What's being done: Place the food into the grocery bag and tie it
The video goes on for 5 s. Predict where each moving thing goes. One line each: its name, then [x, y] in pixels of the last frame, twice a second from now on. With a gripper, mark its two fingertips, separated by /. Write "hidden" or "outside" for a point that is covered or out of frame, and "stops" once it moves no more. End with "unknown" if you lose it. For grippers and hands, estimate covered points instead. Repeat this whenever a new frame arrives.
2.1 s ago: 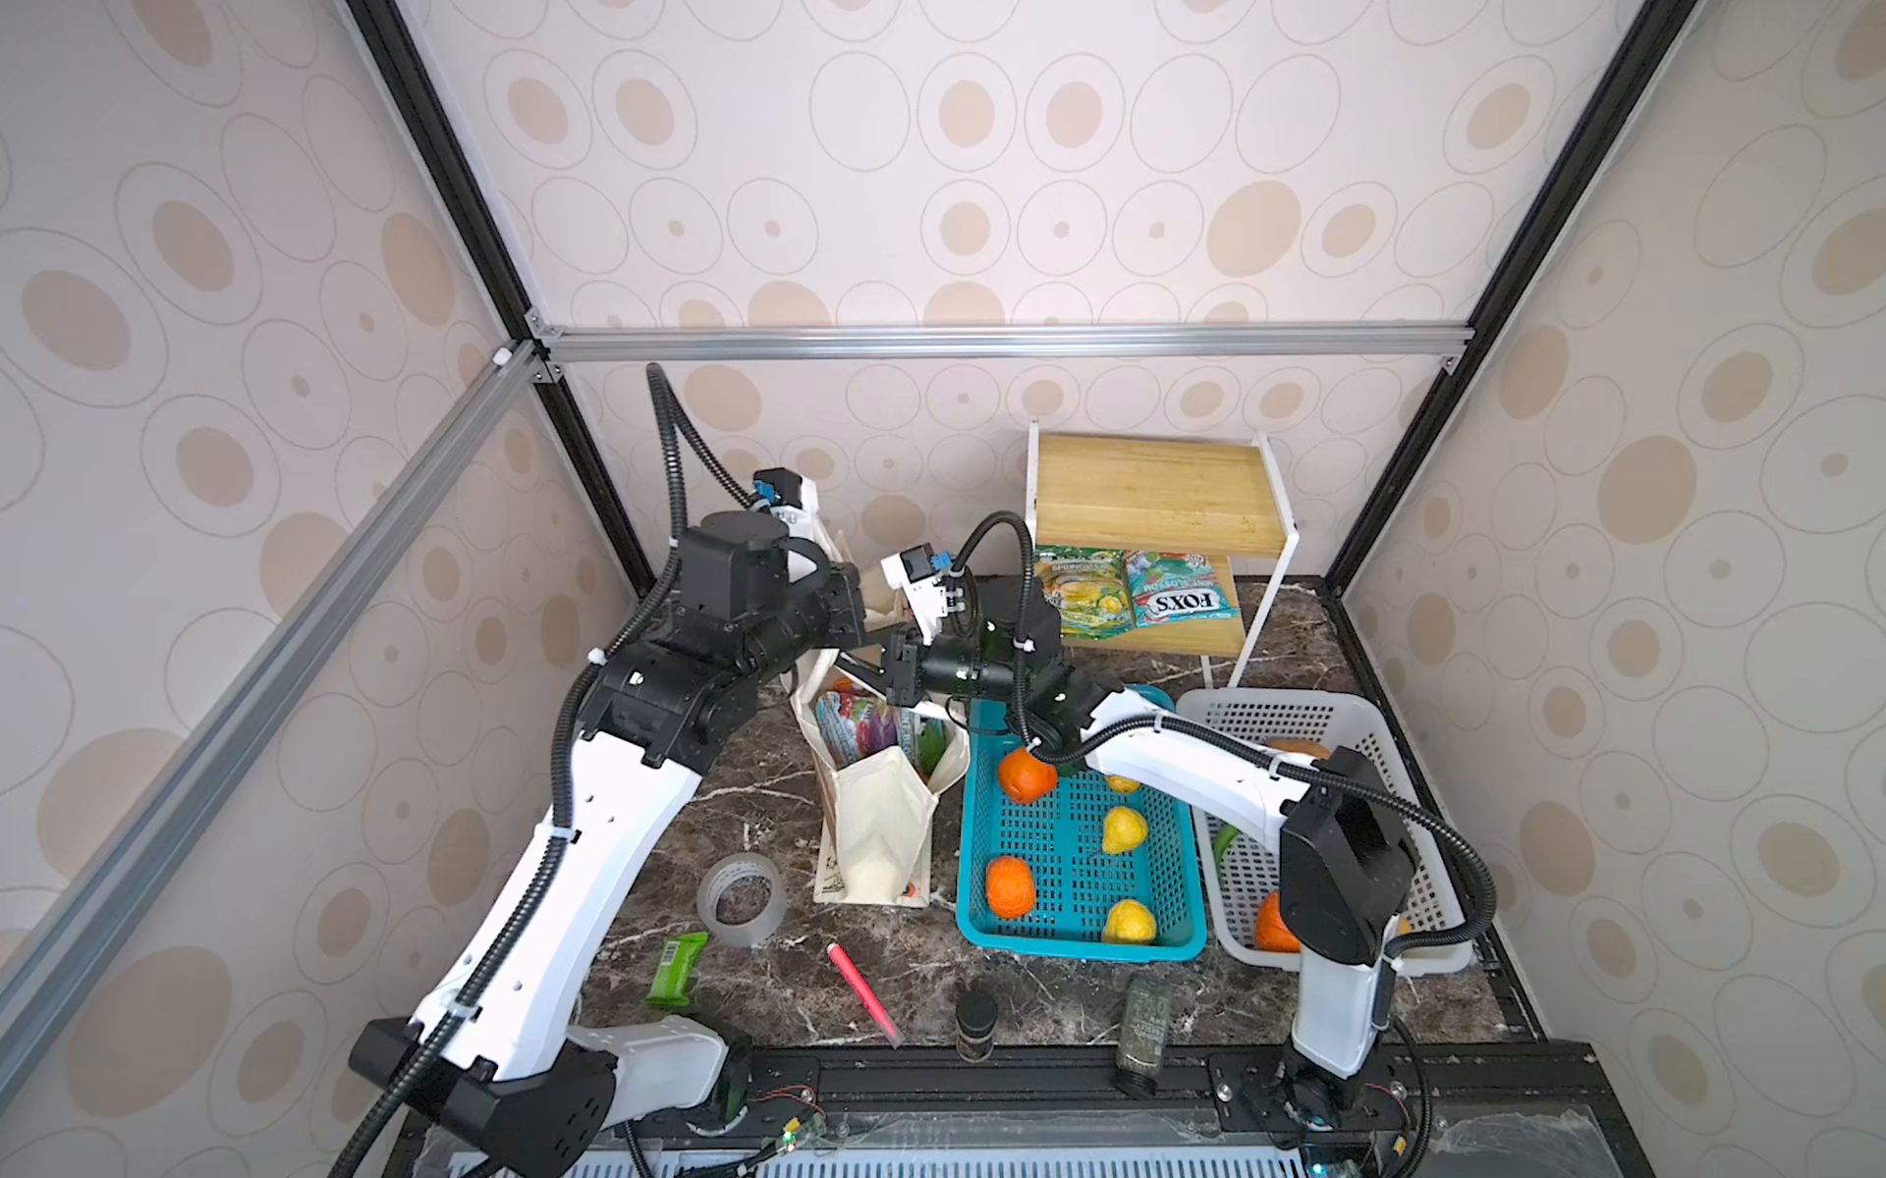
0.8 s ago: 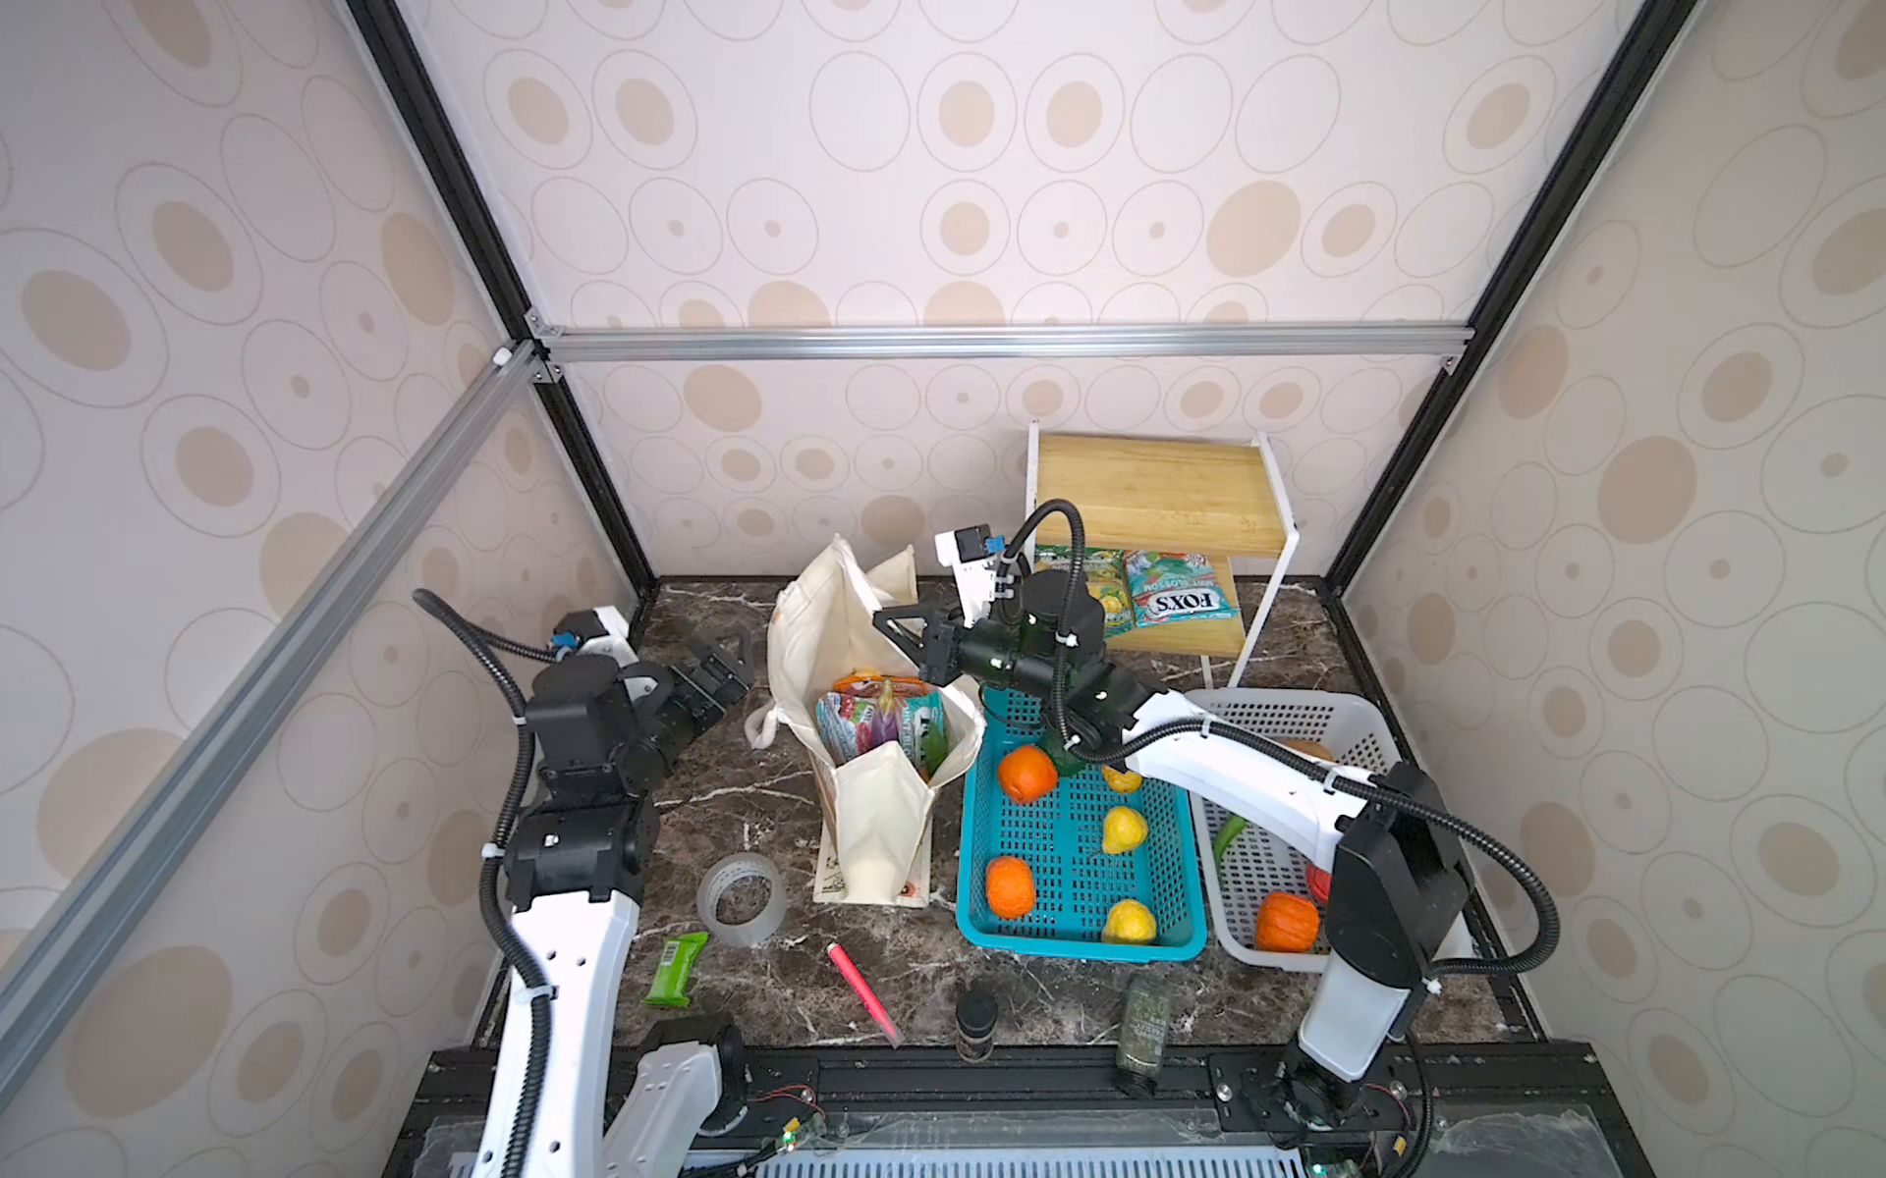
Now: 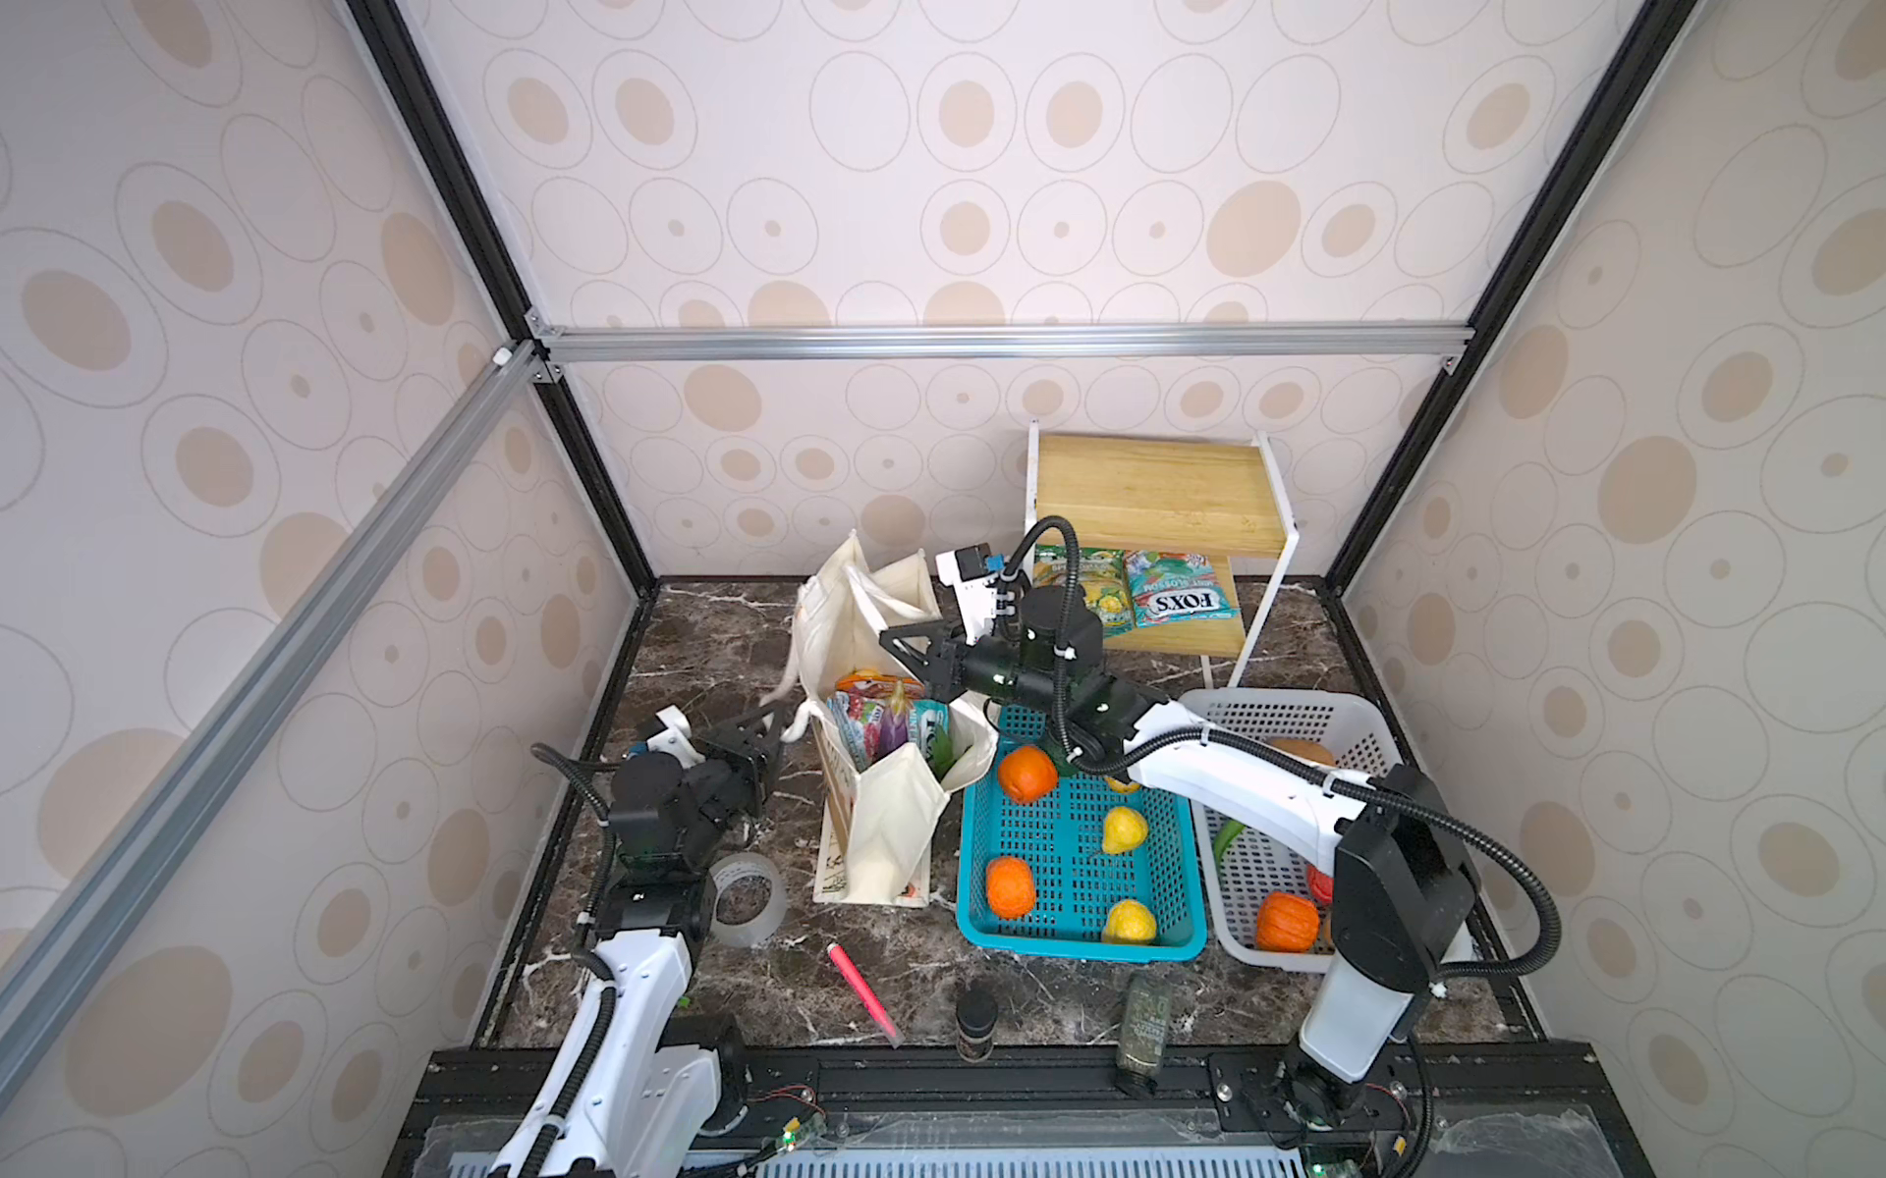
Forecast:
clear tape roll: [743, 898] [690, 904] stops
robot's left gripper: [781, 719]/[781, 705] [830, 595]/[832, 593] [909, 592]/[913, 591] [897, 607]/[919, 608] [881, 580]/[911, 582] [924, 590]/[953, 596] [856, 553]/[937, 566] [794, 569]/[846, 552] [844, 587]/[879, 568] [869, 574]/[872, 573] [860, 563]/[863, 561]
robot's right gripper: [881, 636]/[882, 635] [863, 664]/[864, 663] [876, 653]/[877, 653] [869, 652]/[870, 651] [857, 637]/[857, 636] [876, 635]/[877, 634] [881, 625]/[881, 624] [881, 627]/[881, 626] [880, 630]/[881, 630] [883, 644]/[885, 640] [949, 660]/[980, 627]

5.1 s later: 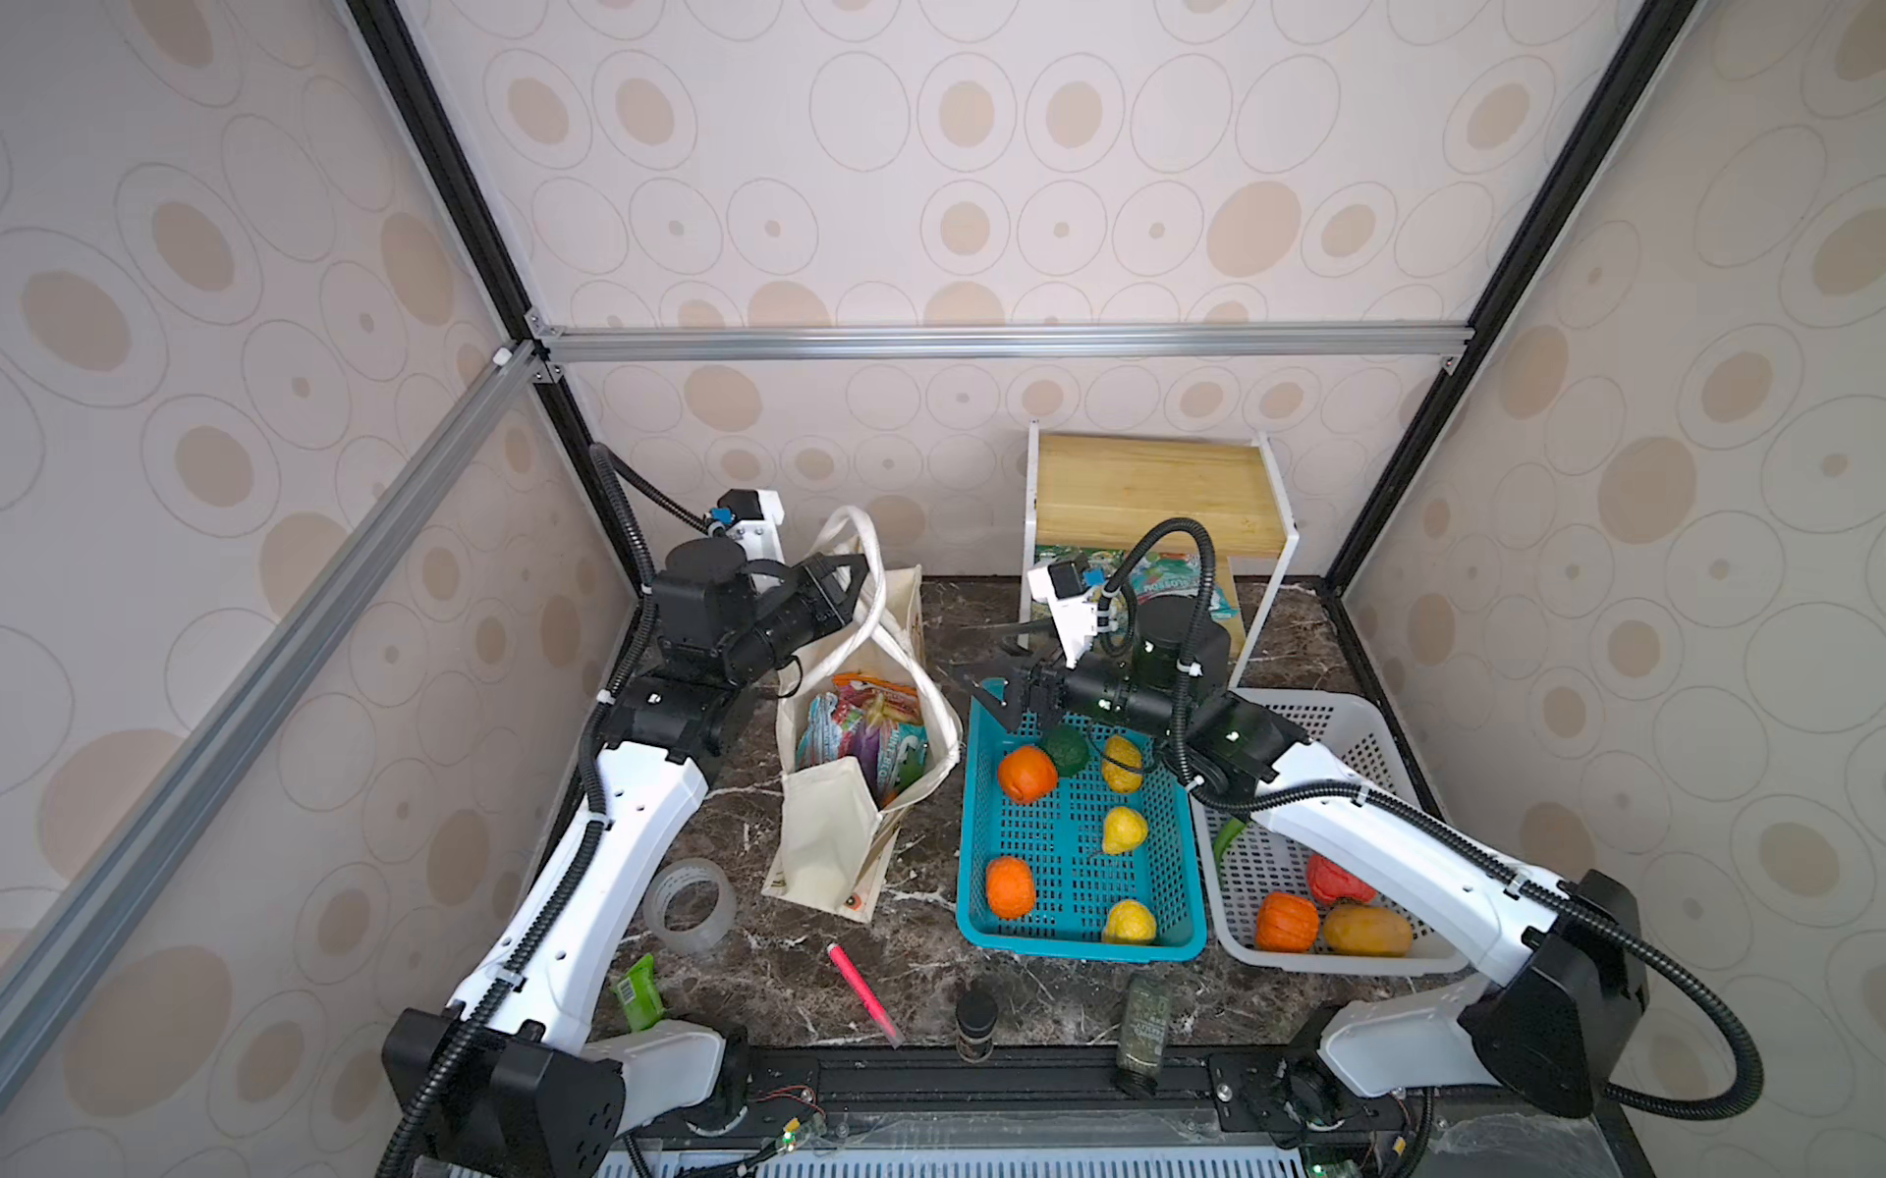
cream floral grocery bag: [860, 733] [860, 733] [845, 739] [840, 739] [840, 739] [840, 739] [841, 736] [838, 733] [827, 724] stops
robot's left gripper: [860, 563]/[863, 561] [868, 567]/[871, 565] [876, 583]/[879, 582] [866, 578]/[868, 577] [871, 580]/[874, 580] [879, 579]/[881, 578] [865, 574]/[867, 573] [788, 584]/[790, 583] [694, 584]/[696, 581] stops
robot's right gripper: [957, 670]/[992, 636] [932, 693]/[950, 668] [864, 701]/[877, 662] [836, 673]/[844, 648] [838, 682]/[847, 652] [842, 681]/[849, 647] [837, 659]/[838, 649] [862, 662]/[862, 661] [924, 621]/[925, 621] [958, 624]/[960, 624] [945, 594]/[947, 593]

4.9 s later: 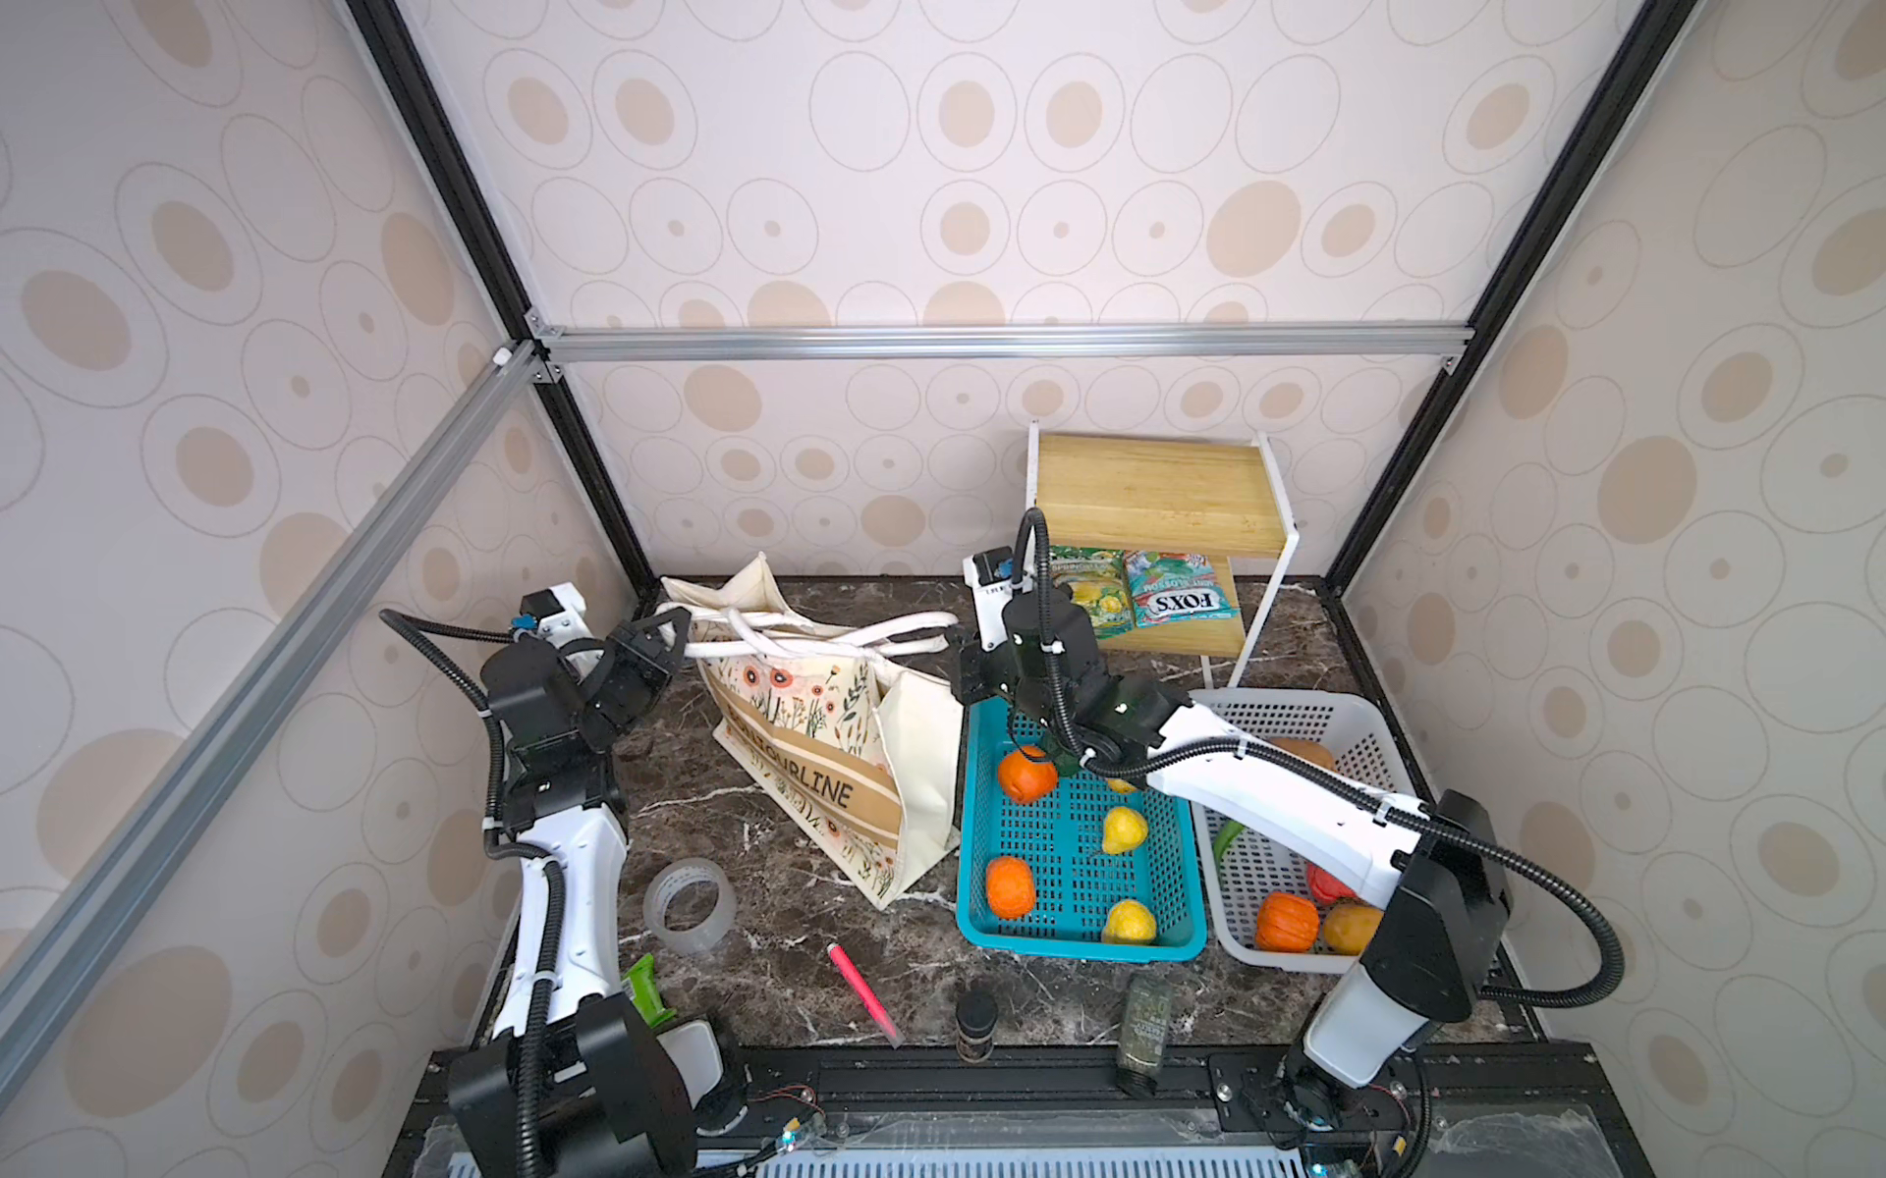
cream floral grocery bag: [828, 724] [813, 674] [822, 686] stops
robot's left gripper: [677, 616]/[678, 614] [668, 531]/[670, 529] [676, 602]/[677, 599] [693, 582]/[695, 580] [694, 585]/[698, 581] [660, 616]/[705, 572] [618, 703]/[683, 667] [690, 776]/[763, 743] [685, 755]/[762, 736] [694, 742]/[771, 730] [696, 741]/[773, 730]
robot's right gripper: [954, 623]/[955, 623] [923, 556]/[925, 555] [940, 587]/[942, 587] [932, 563]/[933, 563] [926, 561]/[928, 560] [893, 592]/[948, 559] [1134, 675]/[1220, 657] [1276, 758]/[1357, 785] [1254, 760]/[1330, 781] [1219, 745]/[1290, 755] [1204, 729]/[1274, 733]

